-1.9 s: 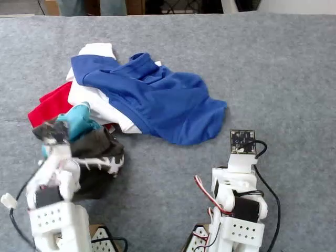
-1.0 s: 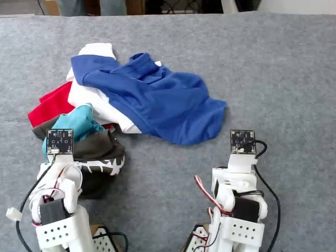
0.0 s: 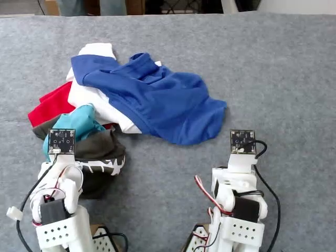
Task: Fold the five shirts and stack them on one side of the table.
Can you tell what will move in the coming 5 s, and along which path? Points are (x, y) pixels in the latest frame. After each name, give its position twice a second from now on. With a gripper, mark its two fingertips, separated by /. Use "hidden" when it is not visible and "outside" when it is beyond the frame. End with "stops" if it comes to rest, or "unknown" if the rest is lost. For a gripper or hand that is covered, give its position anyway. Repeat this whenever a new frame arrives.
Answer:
dark olive printed shirt: (85, 160) (83, 160) (80, 159) (77, 158) (80, 159) (81, 161) (81, 161) (84, 160) (117, 151) (154, 149) (165, 152)
teal shirt: (71, 129) (69, 129) (68, 126) (67, 122) (70, 125) (70, 128) (68, 131) (67, 134) (118, 113) (174, 112) (193, 122)
left gripper: (61, 161)/(65, 161) (57, 160)/(63, 161) (38, 154)/(59, 159) (24, 153)/(56, 156) (22, 155)/(56, 151) (10, 150)/(40, 137) outside outside (0, 160)/(17, 152) (58, 132)/(84, 124) (156, 119)/(183, 117)
right gripper: (227, 170)/(233, 171) (227, 170)/(233, 171) (227, 170)/(233, 171) (226, 170)/(233, 170) (215, 164)/(227, 163) (174, 147)/(196, 141) (115, 150)/(128, 141) (91, 140)/(98, 134) (164, 103)/(168, 102) (224, 106)/(228, 107) (234, 143)/(238, 144)

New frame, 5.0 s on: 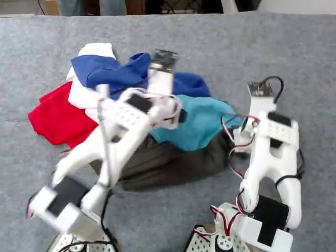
dark olive printed shirt: (165, 152) (167, 152) (167, 150) (165, 148) stops
teal shirt: (193, 122) (193, 123) (183, 92) (121, 84) (79, 83) (75, 85) (29, 94) (12, 113) (3, 124) (3, 125) hidden
blue shirt: (156, 98) (156, 98) (156, 98) (156, 98) (156, 98) (156, 98) (97, 89) (69, 90) (47, 90) (34, 88) (22, 80)
white shirt: (103, 88) (103, 88) (103, 88) (103, 88) (103, 88) (103, 89) (75, 102) (63, 103) (56, 103) (53, 100) (47, 89)
red shirt: (67, 117) (67, 117) (67, 117) (67, 117) (67, 117) (67, 117) (67, 120) (70, 116) (71, 117) (63, 121) (42, 119)
left gripper: (156, 119)/(183, 117) (177, 114)/(188, 119) (164, 52)/(170, 55) (91, 51)/(111, 41) (81, 60)/(112, 55) (97, 89)/(120, 88) (37, 87)/(43, 86) (26, 74)/(47, 65) (41, 79)/(68, 69) (84, 105)/(105, 101) outside
right gripper: (234, 143)/(238, 144) (243, 151)/(247, 153) (254, 157)/(258, 159) (248, 153)/(252, 154) (238, 150)/(243, 151) (234, 157)/(238, 159) (234, 158)/(238, 159) (234, 158)/(238, 159) (234, 158)/(238, 159) (226, 156)/(231, 156) (188, 146)/(196, 141)

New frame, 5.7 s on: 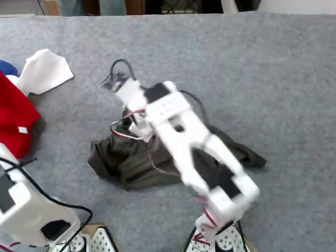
dark olive printed shirt: (163, 149) (167, 147) (195, 141) (226, 133) (222, 132) (219, 131) (183, 118) (142, 123) (170, 138) (197, 147) (203, 149)
left gripper: outside (0, 155)/(6, 150) outside (13, 160)/(21, 156) (20, 163)/(27, 159) (25, 167)/(33, 163) (12, 170)/(19, 166) outside (29, 157)/(37, 154) (64, 146)/(71, 145) (69, 146)/(76, 145)
right gripper: (135, 131)/(147, 120) (151, 126)/(157, 123) (206, 110)/(210, 109) (239, 108)/(246, 106) (195, 99)/(210, 92) (191, 109)/(197, 107) (142, 79)/(147, 76) (151, 62)/(155, 59) (221, 111)/(225, 110) (258, 143)/(262, 143) (264, 149)/(270, 150)

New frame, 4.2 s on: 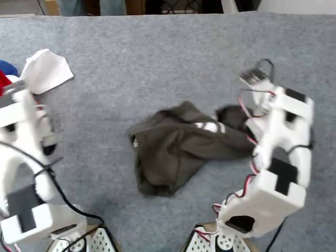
dark olive printed shirt: (189, 144) (202, 149) (204, 149) (211, 148) (212, 148) (205, 146) (196, 140) (189, 134) (191, 138) (198, 152) (205, 164)
left gripper: (41, 154)/(48, 152) (79, 141)/(86, 141) (63, 149)/(70, 149) (66, 153)/(72, 152) (71, 138)/(86, 137) (41, 146)/(54, 144) (36, 143)/(50, 139) (48, 130)/(65, 125) (89, 100)/(109, 92) (118, 91)/(138, 85) (151, 92)/(170, 87)
right gripper: (248, 131)/(252, 130) (265, 151)/(269, 151) (264, 148)/(271, 149) (284, 126)/(298, 126) (220, 122)/(233, 119) (163, 104)/(169, 102) (174, 86)/(186, 83) (200, 84)/(217, 80) (223, 136)/(232, 134) (243, 168)/(248, 167) (268, 193)/(272, 191)

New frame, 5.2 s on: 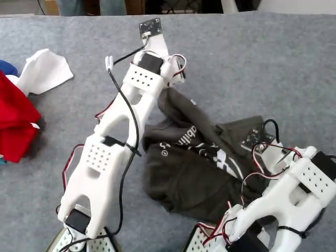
dark olive printed shirt: (205, 164) (205, 164) (204, 165) (190, 151) (187, 151) (186, 157) (189, 163) (188, 163) (188, 162) (187, 157) (191, 151)
left gripper: (160, 88)/(180, 82) (164, 102)/(170, 101) (154, 102)/(159, 102) (121, 76)/(125, 76) (102, 108)/(106, 108) (98, 136)/(103, 136) (93, 141)/(98, 141) (90, 147)/(94, 147) (90, 148)/(95, 148) (91, 137)/(95, 137) (103, 130)/(107, 130)
right gripper: (268, 193)/(272, 191) (269, 190)/(276, 187) (272, 165)/(289, 165) (239, 136)/(258, 138) (230, 129)/(245, 129) (231, 155)/(240, 152) (246, 158)/(256, 156) (236, 133)/(251, 131) (224, 129)/(235, 128) (225, 115)/(231, 114) (245, 118)/(252, 117)

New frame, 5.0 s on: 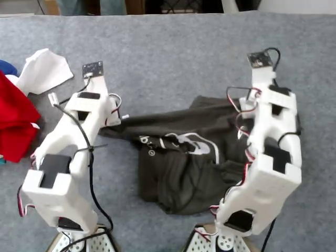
dark olive printed shirt: (191, 151) (191, 151) (191, 151) (191, 151) (191, 151) (191, 151) (191, 151) (191, 151) (186, 130) (181, 108) (176, 87)
left gripper: (103, 130)/(107, 130) (104, 122)/(108, 122) (103, 124)/(107, 124) (103, 124)/(107, 124) (103, 125)/(107, 125) (103, 125)/(107, 125) (103, 125)/(107, 125) (103, 125)/(107, 125) (99, 100)/(104, 100) (96, 75)/(100, 75) (92, 49)/(97, 49)
right gripper: (245, 118)/(252, 117) (233, 138)/(248, 138) (229, 164)/(243, 162) (247, 131)/(268, 129) (237, 101)/(255, 100) (233, 101)/(248, 101) (231, 102)/(242, 102) (232, 102)/(238, 102) (247, 77)/(253, 76) (261, 51)/(267, 51) (276, 26)/(281, 25)

